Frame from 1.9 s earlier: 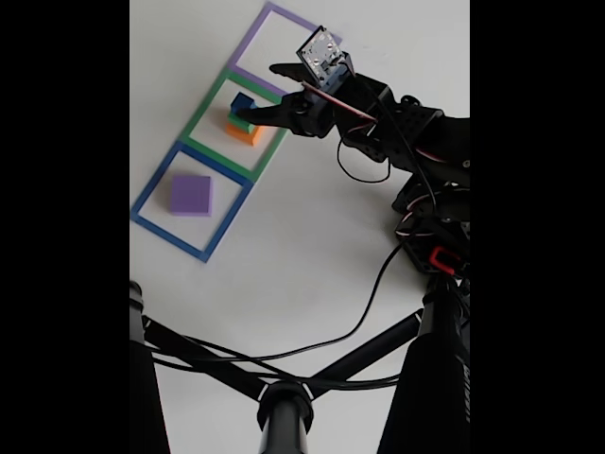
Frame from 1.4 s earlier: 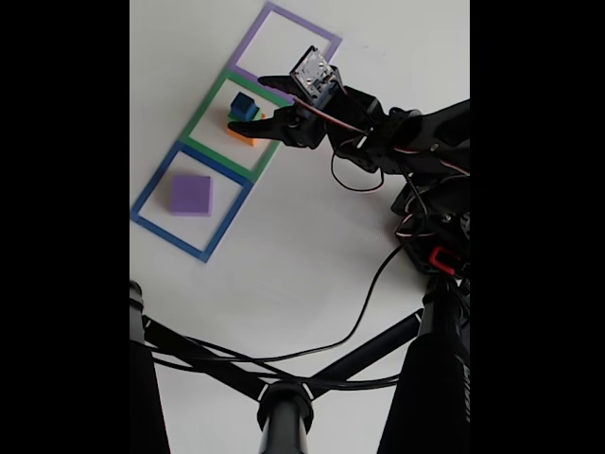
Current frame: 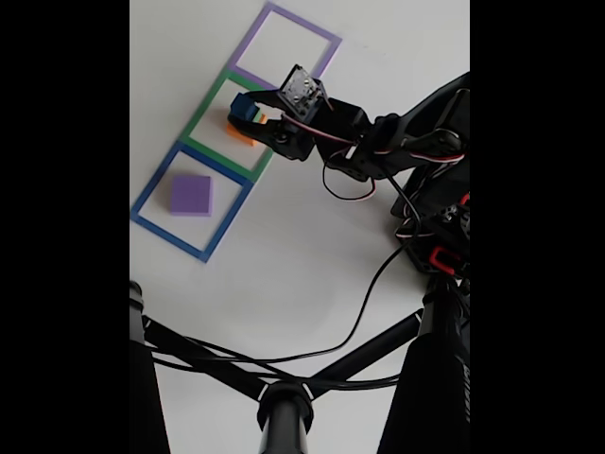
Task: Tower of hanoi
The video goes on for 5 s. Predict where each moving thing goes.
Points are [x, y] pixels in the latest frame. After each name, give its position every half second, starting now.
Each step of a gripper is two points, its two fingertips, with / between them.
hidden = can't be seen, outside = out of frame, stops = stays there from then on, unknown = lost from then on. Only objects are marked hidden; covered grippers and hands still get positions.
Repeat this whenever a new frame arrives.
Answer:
small blue cube: [243, 107] [244, 108] [226, 95] [254, 86] [275, 113] [242, 152] [208, 170] [192, 181] [186, 186] stops
black robot gripper: [228, 116]/[245, 95] [230, 114]/[245, 95] [215, 103]/[227, 82] [240, 100]/[254, 72] [261, 132]/[272, 98] [233, 169]/[240, 136] [201, 185]/[208, 156] [185, 194]/[191, 168] [179, 198]/[184, 174] [183, 197]/[187, 173] [180, 204]/[185, 174]

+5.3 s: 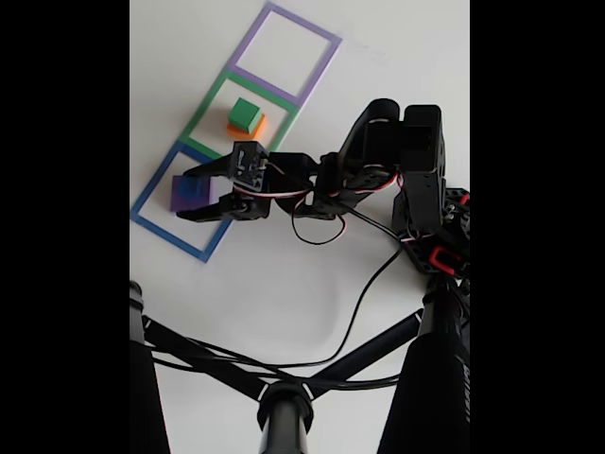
black robot gripper: [177, 214]/[183, 173] [199, 158]/[205, 129] [221, 102]/[227, 85] [286, 59]/[294, 45] [306, 60]/[323, 37] [255, 98]/[295, 49] [239, 115]/[277, 62] [235, 127]/[270, 74] [226, 135]/[258, 81] [223, 143]/[252, 88] [224, 146]/[252, 94]

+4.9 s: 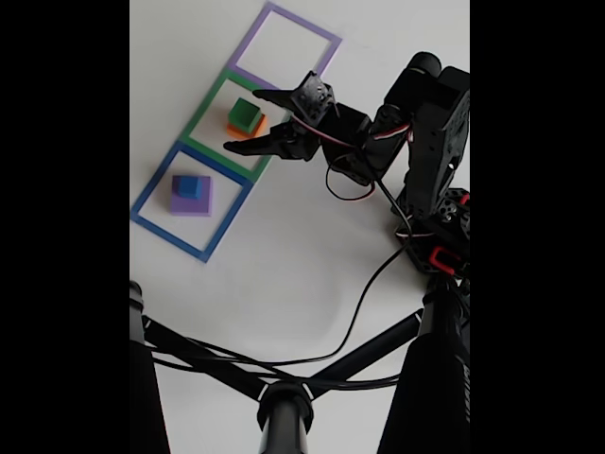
green cube: [245, 116] [245, 116] [245, 116] [246, 114] [239, 113] [227, 85] hidden hidden hidden [318, 16] [300, 34]
black robot gripper: [224, 146]/[252, 93] [222, 145]/[248, 97] [225, 132]/[247, 98] [230, 123]/[247, 98] [223, 122]/[240, 96] [211, 96]/[230, 69] outside outside [315, 3]/[329, 0] [301, 22]/[325, 6] [283, 38]/[307, 23]

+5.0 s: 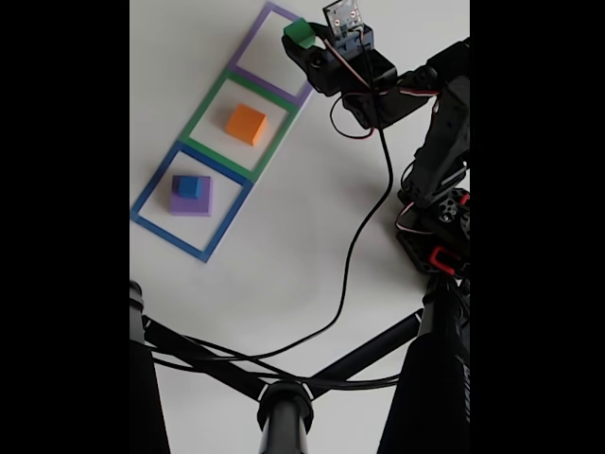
green cube: [300, 34] [294, 49] [292, 56] stops
black robot gripper: [283, 38]/[307, 23] [278, 53]/[302, 37] [275, 60]/[299, 44] [272, 62]/[298, 44] [268, 62]/[299, 39] [287, 44]/[306, 26] [296, 41]/[306, 24] [263, 105]/[276, 66] [230, 168]/[245, 109] [205, 202]/[217, 140] [199, 212]/[210, 151]

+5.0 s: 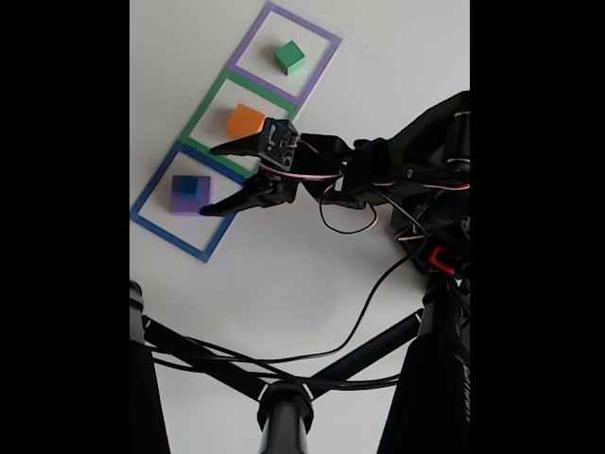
small blue cube: [189, 187] [189, 187] [189, 187] [189, 187] [189, 187] [190, 187] [209, 147] [242, 79] [274, 11] hidden hidden
black robot gripper: [199, 212]/[210, 151] [181, 216]/[189, 157] [181, 222]/[188, 164] [180, 227]/[185, 170] [178, 213]/[184, 173] [179, 199]/[183, 174] [197, 157]/[204, 134] [226, 91]/[239, 67] [254, 25]/[274, 0] outside [333, 0]/[346, 0]

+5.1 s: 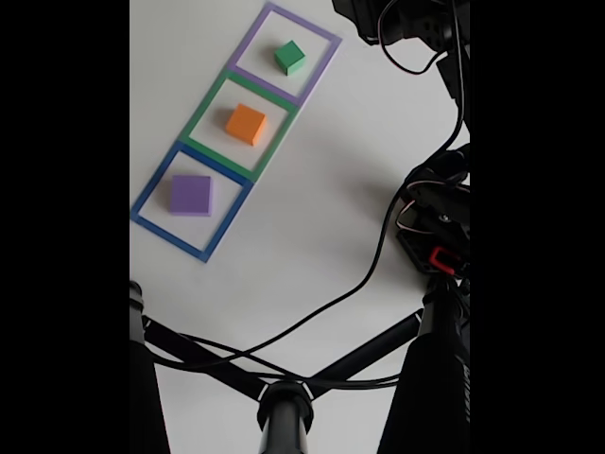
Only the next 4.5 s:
small blue cube: hidden [320, 20] [308, 36] [299, 41] [295, 40] [293, 41] [292, 43] stops
black robot gripper: [333, 0]/[346, 0] [304, 22]/[327, 8] [293, 39]/[315, 25] [285, 43]/[306, 29] [281, 41]/[301, 27] [279, 41]/[299, 28] [278, 43]/[299, 30] [276, 44]/[297, 31] [272, 48]/[295, 33] [266, 47]/[297, 26]

